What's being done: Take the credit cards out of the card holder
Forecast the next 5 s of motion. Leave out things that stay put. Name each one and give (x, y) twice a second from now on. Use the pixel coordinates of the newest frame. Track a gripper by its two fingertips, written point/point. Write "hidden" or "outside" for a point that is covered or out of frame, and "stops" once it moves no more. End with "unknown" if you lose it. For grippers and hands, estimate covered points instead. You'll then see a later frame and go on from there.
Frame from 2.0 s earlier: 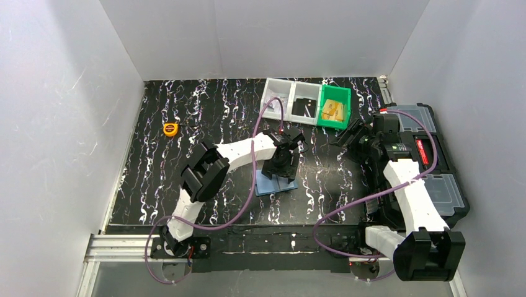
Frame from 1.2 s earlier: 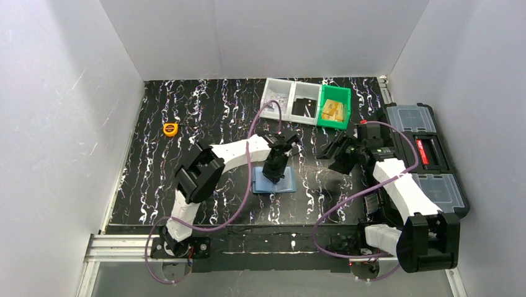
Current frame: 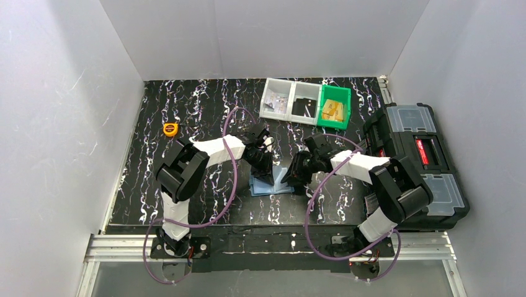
blue card holder: (271, 181) (271, 181) (268, 183) (256, 187) (253, 187) (251, 189) (247, 190) (251, 190) (256, 189) (260, 186) (260, 185)
robot's left gripper: (275, 183)/(275, 183) (270, 183)/(274, 182) (258, 177)/(258, 177) (253, 180)/(253, 180) (252, 181)/(252, 181) (256, 180)/(256, 180) (236, 189)/(236, 189) (234, 201)/(234, 201) (242, 191)/(242, 191) (238, 185)/(238, 185) (243, 173)/(243, 173)
robot's right gripper: (282, 181)/(286, 184) (285, 182)/(285, 182) (275, 178)/(275, 178) (264, 187)/(264, 187) (262, 183)/(262, 183) (258, 189)/(258, 189) (254, 187)/(254, 187) (251, 189)/(251, 189) (243, 191)/(250, 191) (242, 188)/(251, 188) (244, 181)/(254, 183)

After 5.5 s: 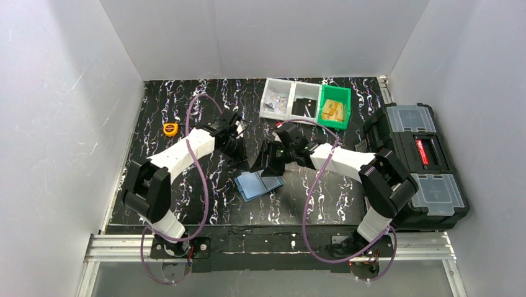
robot's left gripper: (251, 169)/(251, 169) (255, 174)/(255, 174) (255, 178)/(255, 178) (256, 178)/(256, 178) (258, 178)/(258, 178) (259, 178)/(259, 178) (259, 178)/(259, 178) (259, 179)/(259, 179) (257, 179)/(257, 179) (250, 186)/(250, 186) (251, 187)/(251, 187)
robot's right gripper: (250, 170)/(260, 175) (259, 171)/(270, 176) (268, 174)/(281, 177) (270, 177)/(280, 179) (272, 180)/(279, 181) (273, 183)/(277, 184) (270, 182)/(274, 183) (263, 181)/(269, 183) (269, 182)/(269, 182) (269, 184)/(270, 184) (255, 179)/(264, 181)

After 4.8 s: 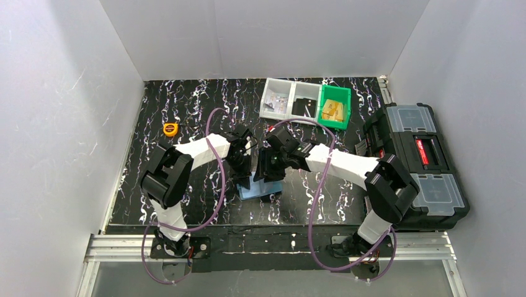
robot's left gripper: (251, 187)/(251, 187) (244, 184)/(244, 184) (240, 183)/(240, 183) (240, 183)/(240, 183) (244, 183)/(244, 183) (248, 185)/(248, 185) (249, 185)/(249, 185) (251, 186)/(251, 186) (251, 186)/(251, 186) (250, 178)/(251, 178) (259, 174)/(263, 173)
robot's right gripper: (253, 179)/(263, 180) (250, 182)/(261, 184) (242, 180)/(254, 182) (247, 184)/(259, 186) (260, 188)/(265, 190) (259, 187)/(264, 189) (252, 183)/(267, 187) (251, 182)/(267, 183) (271, 186)/(280, 187) (274, 185)/(277, 186) (275, 186)/(275, 187)

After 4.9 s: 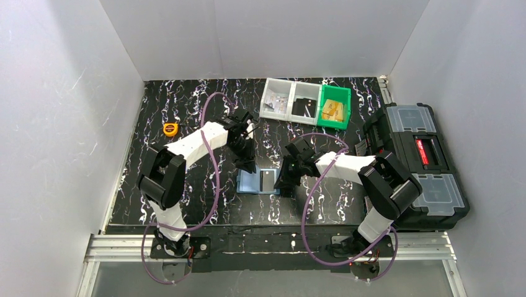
robot's left gripper: (255, 172)/(257, 171) (257, 170)/(263, 169) (264, 170)/(267, 170) (259, 181)/(263, 180) (263, 182)/(265, 181) (261, 182)/(265, 181) (262, 182)/(265, 181) (263, 182)/(264, 181) (263, 182)/(263, 182) (267, 179)/(268, 179) (266, 185)/(267, 184)

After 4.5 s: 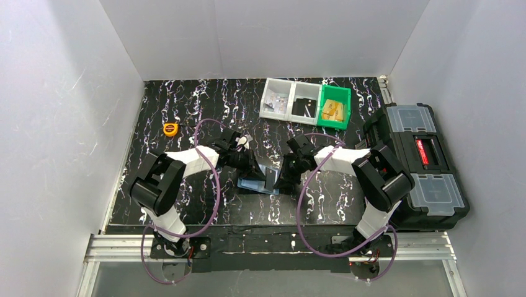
robot's left gripper: (266, 179)/(266, 179) (266, 183)/(267, 183) (265, 185)/(266, 184) (263, 185)/(263, 184) (260, 185)/(261, 184) (259, 184)/(260, 183) (257, 184)/(258, 182) (257, 183)/(258, 181) (259, 183)/(260, 181) (261, 183)/(261, 183) (257, 182)/(257, 182)

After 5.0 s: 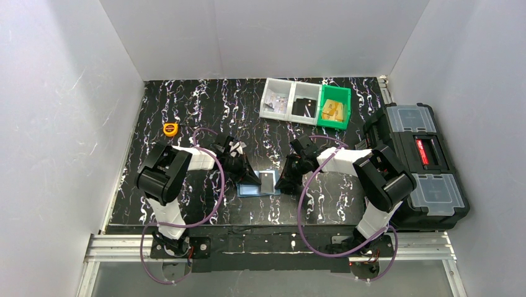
black credit card: (267, 182) (260, 182) (254, 180) (251, 175) (253, 162) (258, 147) (271, 144) (296, 117) (301, 108) stops
robot's left gripper: (261, 183)/(261, 183) (251, 180)/(251, 180) (249, 178)/(249, 178) (246, 174)/(246, 174) (252, 155)/(252, 155) (257, 143)/(257, 143) (261, 148)/(261, 148) (254, 153)/(264, 141) (243, 164)/(257, 154) (239, 167)/(254, 158) (238, 168)/(253, 160)
robot's right gripper: (276, 187)/(276, 187) (276, 187)/(276, 187) (279, 185)/(279, 185) (276, 174)/(289, 180) (268, 157)/(282, 165) (270, 148)/(276, 155) (272, 147)/(272, 147) (283, 146)/(283, 146) (307, 112)/(307, 112) (304, 96)/(304, 96) (300, 94)/(307, 99)

